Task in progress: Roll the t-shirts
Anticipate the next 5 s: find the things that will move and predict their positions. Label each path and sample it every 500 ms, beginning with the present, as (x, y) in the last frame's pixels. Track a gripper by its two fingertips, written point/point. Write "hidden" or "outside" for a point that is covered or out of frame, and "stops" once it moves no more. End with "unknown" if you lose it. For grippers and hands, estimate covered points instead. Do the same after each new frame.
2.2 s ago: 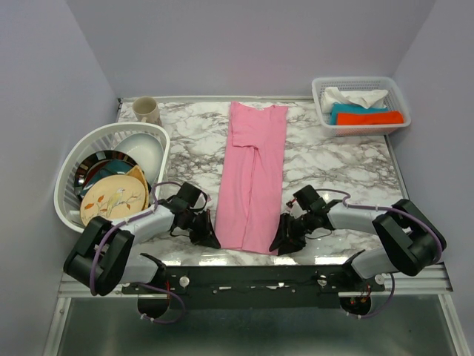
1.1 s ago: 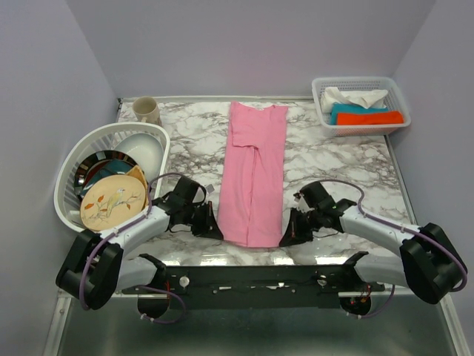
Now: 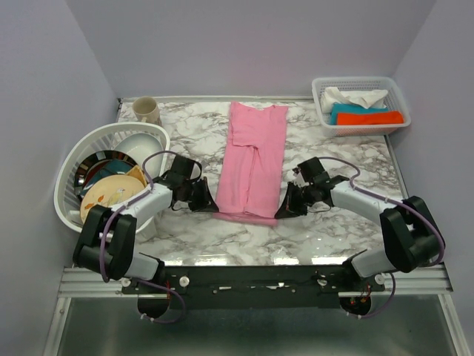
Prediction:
robot's left gripper: (217, 209)/(217, 209) (211, 203)/(219, 201) (209, 192)/(216, 199) (219, 209)/(220, 224) (221, 217)/(221, 221) (223, 220)/(223, 220) (221, 214)/(221, 224) stops
robot's right gripper: (277, 216)/(277, 216) (270, 206)/(279, 209) (276, 199)/(280, 192) (275, 212)/(276, 199) (276, 212)/(277, 198) (280, 216)/(281, 202) (281, 220)/(281, 205) (281, 220)/(281, 205) (281, 222)/(281, 207) stops

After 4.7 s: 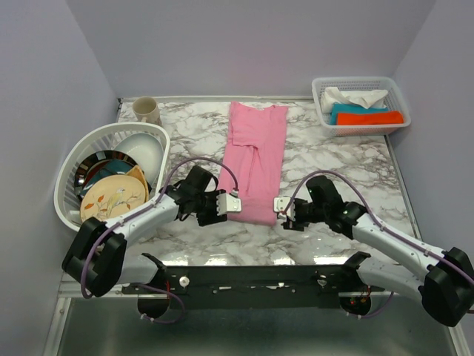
pink t-shirt: (253, 165) (253, 165) (254, 165) (256, 169) (256, 171) stops
robot's left gripper: (218, 208)/(218, 222) (219, 214)/(218, 223) (222, 215)/(222, 215) (232, 223)/(232, 223) (233, 224)/(233, 224) (234, 223)/(234, 223) (230, 222)/(231, 226) (230, 214)/(233, 239) (238, 219)/(240, 240) (238, 221)/(238, 239) (233, 232)/(233, 232)
robot's right gripper: (281, 224)/(281, 209) (281, 224)/(281, 210) (281, 223)/(281, 209) (281, 239)/(279, 220) (275, 243)/(272, 223) (271, 239)/(271, 219) (273, 227)/(273, 226) stops

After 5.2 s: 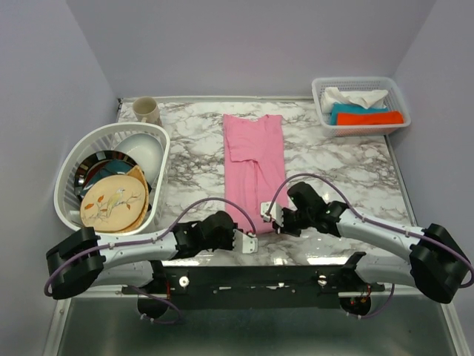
robot's left gripper: (234, 232)/(234, 232) (232, 233)/(232, 233) (231, 223)/(231, 223) (232, 216)/(232, 216) (230, 210)/(230, 210) (226, 201)/(227, 204) (222, 189)/(228, 203) (237, 207)/(239, 228) (238, 208)/(240, 225) (238, 213)/(238, 220) (240, 213)/(240, 213)
robot's right gripper: (276, 231)/(276, 231) (278, 225)/(278, 225) (281, 225)/(281, 225) (280, 217)/(280, 217) (278, 214)/(278, 214) (277, 212)/(277, 212) (278, 210)/(278, 210) (278, 210)/(278, 210) (276, 207)/(276, 207) (275, 205)/(275, 205) (286, 205)/(286, 197)

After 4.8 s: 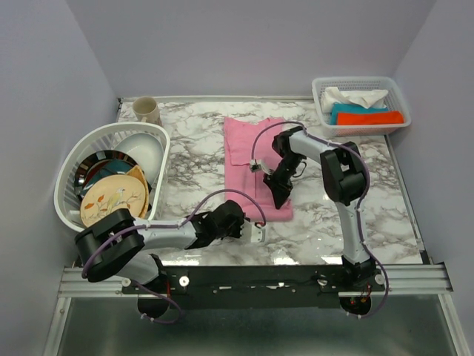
robot's left gripper: (237, 218)/(237, 218) (241, 208)/(241, 208) (243, 208)/(243, 208) (243, 208)/(243, 208) (241, 207)/(241, 207) (237, 210)/(237, 210) (238, 203)/(238, 203) (235, 198)/(235, 198) (228, 184)/(231, 187) (232, 204)/(234, 221) (235, 201)/(236, 216)
robot's right gripper: (277, 208)/(277, 206) (291, 202)/(292, 189) (277, 218)/(275, 199) (275, 221)/(274, 203) (272, 216)/(273, 200) (278, 210)/(278, 208) (281, 207)/(280, 205) (278, 202)/(277, 201) stops

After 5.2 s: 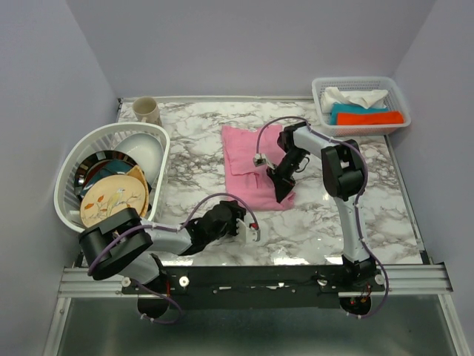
pink t-shirt: (256, 168) (256, 168) (256, 164) (254, 166) (252, 169) (253, 168) (253, 171) (257, 179) stops
robot's left gripper: (237, 202)/(237, 215) (242, 202)/(241, 207) (242, 199)/(242, 199) (240, 203)/(240, 203) (238, 205)/(238, 205) (238, 202)/(238, 202) (236, 202)/(236, 202) (239, 203)/(239, 203) (235, 200)/(235, 200) (229, 189)/(231, 190) (228, 192)/(233, 204)
robot's right gripper: (278, 201)/(278, 201) (278, 202)/(278, 200) (282, 197)/(282, 188) (291, 208)/(291, 183) (280, 210)/(278, 186) (276, 209)/(273, 194) (275, 197)/(275, 196) (279, 208)/(279, 207) (276, 203)/(276, 202) stops

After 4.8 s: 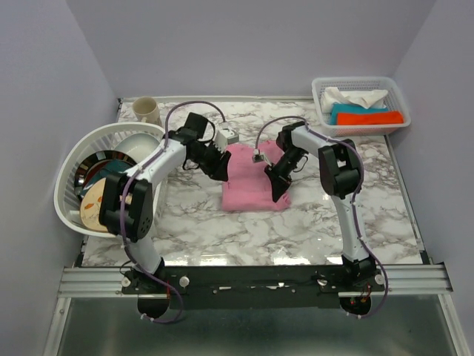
pink t-shirt: (255, 177) (255, 176) (255, 176) (255, 176) (257, 176) (257, 182) (257, 182) (257, 182) (258, 184) (261, 190) (260, 190)
robot's left gripper: (223, 174)/(228, 180) (229, 204)/(232, 222) (230, 201)/(232, 217) (236, 208)/(236, 208) (242, 209)/(242, 209) (244, 212)/(244, 212) (243, 210)/(243, 210) (243, 209)/(243, 209) (241, 206)/(241, 206) stops
robot's right gripper: (274, 201)/(274, 200) (274, 201)/(274, 200) (274, 200)/(274, 200) (273, 201)/(274, 199) (283, 193)/(286, 186) (294, 207)/(298, 183) (285, 217)/(281, 193) (280, 212)/(277, 193) (279, 200)/(279, 200) (282, 210)/(282, 210) (280, 205)/(280, 205)

